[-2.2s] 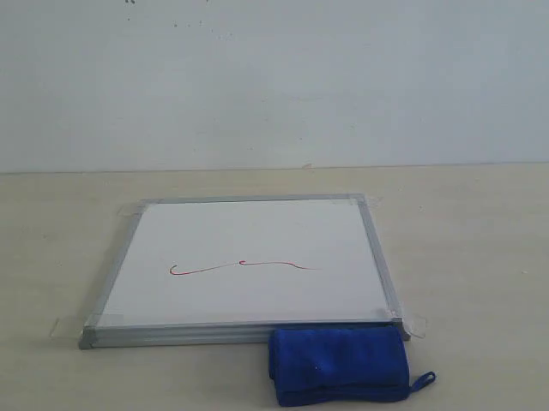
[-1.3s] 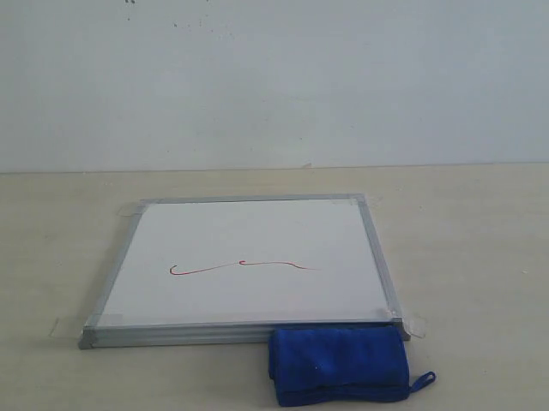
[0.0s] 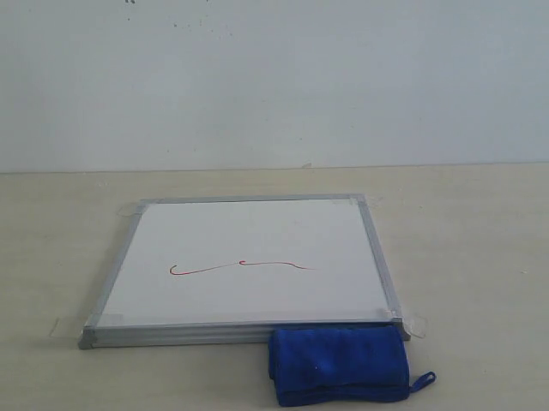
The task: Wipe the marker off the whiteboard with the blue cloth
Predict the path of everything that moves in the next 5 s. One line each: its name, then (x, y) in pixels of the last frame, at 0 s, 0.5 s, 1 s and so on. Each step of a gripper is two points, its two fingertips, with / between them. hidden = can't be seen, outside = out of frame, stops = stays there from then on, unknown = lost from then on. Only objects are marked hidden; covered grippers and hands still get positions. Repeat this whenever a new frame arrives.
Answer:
robot's right gripper: outside outside outside outside outside outside (438, 324)/(461, 245) (377, 375)/(368, 293) (356, 402)/(344, 321) (360, 402)/(350, 325) (354, 388)/(349, 346)

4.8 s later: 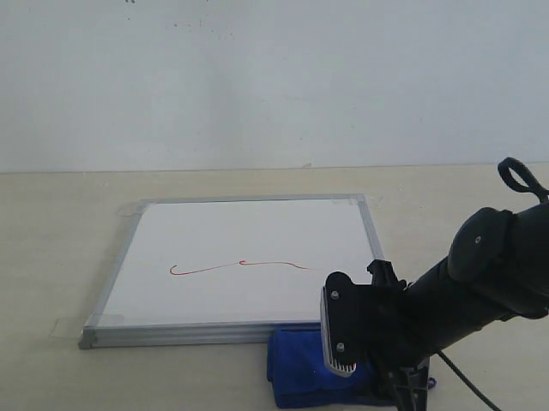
blue cloth: (338, 367) (335, 365) (298, 289) (333, 188) (355, 190) (347, 228) (330, 248) (284, 271) (318, 264) (267, 270) (290, 252)
robot's right gripper: (356, 397)/(348, 334) (350, 381)/(348, 351) (309, 305)/(318, 284) (345, 196)/(362, 183) (357, 196)/(373, 186) (342, 238)/(356, 228) (336, 254)/(349, 244) (302, 277)/(313, 263) (290, 296)/(300, 283) (274, 273)/(287, 265) (271, 283)/(281, 272)

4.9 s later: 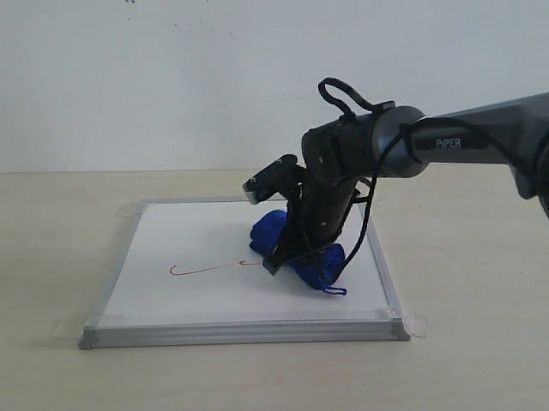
blue cloth: (298, 248) (261, 266) (303, 240) (224, 275) (257, 247) (299, 224) (185, 277) (177, 279) (212, 256) (208, 260) (203, 264)
robot's right gripper: (293, 265)/(304, 255) (267, 287)/(277, 274) (297, 265)/(306, 253) (227, 292)/(238, 279) (260, 262)/(271, 251) (297, 237)/(308, 228) (221, 266)/(232, 256) (249, 260)/(258, 249) (225, 264)/(235, 253) (215, 273)/(225, 262) (197, 284)/(209, 272)

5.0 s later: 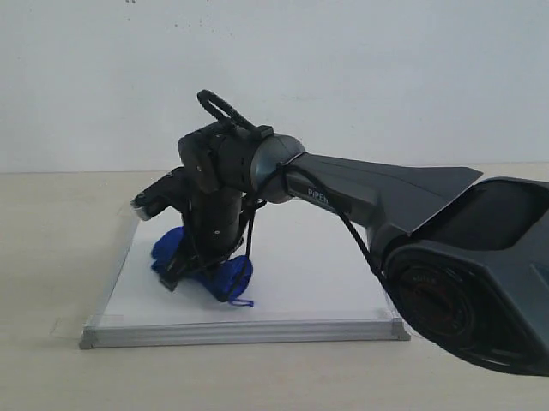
blue cloth: (202, 264) (248, 243) (249, 243) (205, 257) (231, 243) (183, 257) (212, 240) (193, 247) (174, 254) (164, 256) (180, 245)
robot's right gripper: (207, 278)/(219, 266) (239, 262)/(249, 251) (241, 260)/(251, 249) (187, 280)/(199, 270) (242, 249)/(254, 239) (163, 283)/(175, 272) (223, 247)/(234, 237) (143, 284)/(155, 272) (228, 258)/(237, 246) (196, 251)/(207, 241) (135, 283)/(148, 273)

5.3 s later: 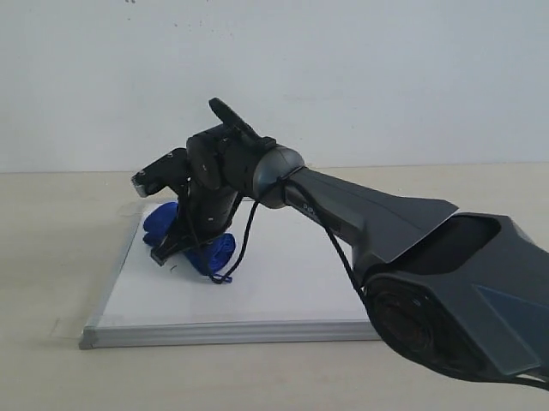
blue cloth: (190, 237) (152, 262) (197, 230) (214, 235) (229, 223) (273, 195) (398, 215) (423, 234) (416, 240) (420, 243) (415, 249)
robot's right gripper: (184, 251)/(196, 241) (132, 287)/(145, 276) (202, 245)/(213, 236) (151, 284)/(161, 270) (243, 232)/(254, 222) (259, 209)/(272, 200) (391, 218)/(408, 212) (408, 233)/(425, 231) (398, 246)/(414, 245) (407, 253)/(424, 251) (401, 255)/(417, 254)

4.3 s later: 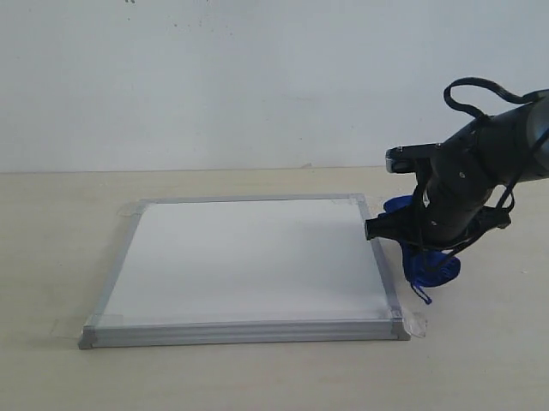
blue cloth: (421, 241) (417, 247) (414, 251) (414, 253) stops
robot's right gripper: (407, 246)/(424, 245) (401, 255)/(417, 254) (400, 257)/(416, 256) (388, 262)/(431, 258) (399, 222)/(441, 218) (410, 258)/(410, 258) (413, 240)/(414, 240) (402, 224)/(402, 224) (472, 220)/(472, 220) outside outside

